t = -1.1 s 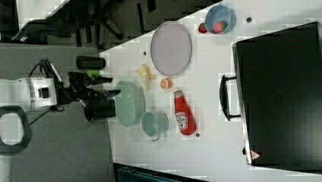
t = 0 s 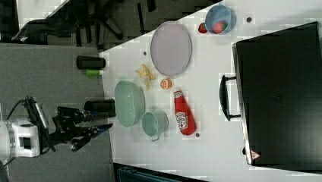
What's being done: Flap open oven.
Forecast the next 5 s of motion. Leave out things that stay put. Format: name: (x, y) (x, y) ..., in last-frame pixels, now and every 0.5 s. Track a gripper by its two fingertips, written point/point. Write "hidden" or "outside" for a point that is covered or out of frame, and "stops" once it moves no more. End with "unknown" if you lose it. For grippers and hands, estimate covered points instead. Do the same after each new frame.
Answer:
oven door with black handle: (235, 97) (235, 97) (235, 97) (235, 97) (235, 97) (235, 97) (235, 97) (234, 97) (229, 97) (226, 96) (227, 96)
robot gripper: (109, 115)/(113, 125) (128, 114)/(132, 121) (149, 114)/(153, 117) (179, 116)/(183, 113) (208, 118)/(213, 110) (223, 115)/(229, 107) (228, 109)/(236, 104) (227, 104)/(236, 102) (218, 101)/(224, 99) (212, 99)/(215, 97) (213, 99)/(217, 98)

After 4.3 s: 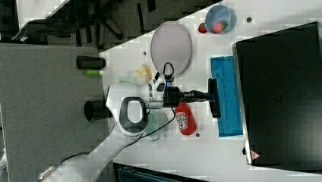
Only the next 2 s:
robot gripper: (211, 99)/(215, 97) (213, 99)/(216, 98) (214, 100)/(218, 99) (201, 94)/(204, 94) (184, 85)/(186, 88)

